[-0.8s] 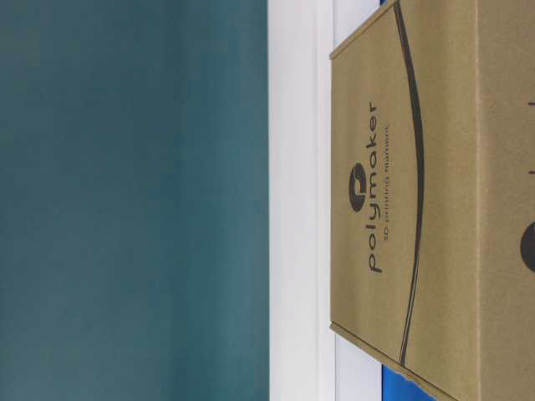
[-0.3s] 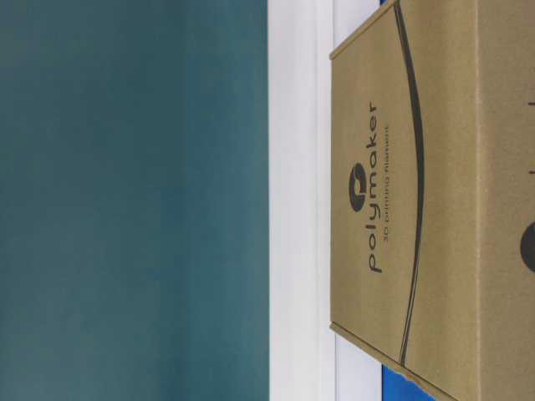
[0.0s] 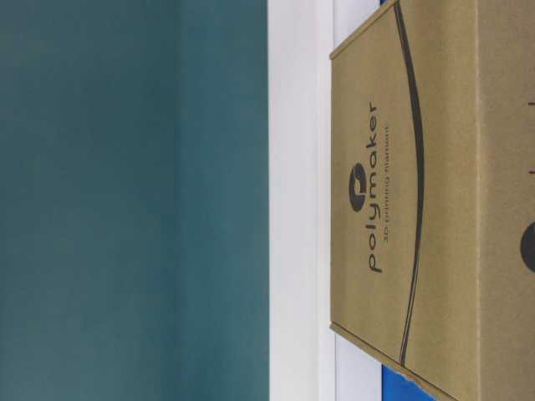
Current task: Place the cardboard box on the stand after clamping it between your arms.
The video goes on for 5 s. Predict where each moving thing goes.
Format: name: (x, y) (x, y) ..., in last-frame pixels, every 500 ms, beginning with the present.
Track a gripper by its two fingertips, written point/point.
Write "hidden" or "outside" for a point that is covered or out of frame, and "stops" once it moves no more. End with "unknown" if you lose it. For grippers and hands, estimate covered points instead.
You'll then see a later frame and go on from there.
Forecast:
brown cardboard box: (468, 199) (468, 199) (468, 199) (468, 199) (468, 200) (468, 201) (440, 199) (297, 195) (249, 192) (247, 185) (248, 178)
left gripper: outside outside outside (396, 395)/(435, 399) (396, 371)/(435, 396) (395, 353)/(433, 390) (362, 351)/(394, 387) (235, 352)/(254, 388) (185, 350)/(202, 386) (195, 339)/(212, 375) (215, 327)/(234, 359)
right gripper: outside outside outside outside (410, 23)/(443, 0) (410, 25)/(443, 0) (392, 22)/(422, 0) (258, 21)/(280, 0) (221, 17)/(241, 0) (225, 33)/(244, 6) (229, 52)/(248, 16)

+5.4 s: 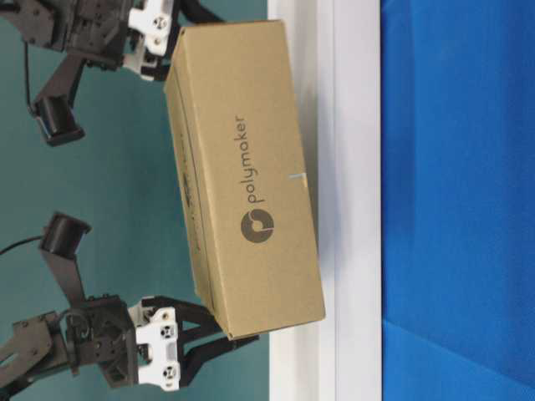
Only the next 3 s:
brown cardboard box: (247, 179) (245, 185) (249, 186) (258, 187) (267, 187) stops
left gripper: (232, 317)/(259, 338) (219, 307)/(230, 321) (219, 302)/(227, 315) (230, 302)/(242, 314) (240, 303)/(249, 314) (238, 307)/(243, 317) (234, 322)/(237, 329)
right gripper: (226, 67)/(244, 33) (245, 81)/(264, 52) (256, 88)/(275, 60) (261, 92)/(279, 65) (267, 92)/(284, 65) (266, 78)/(282, 57) (257, 53)/(271, 43)

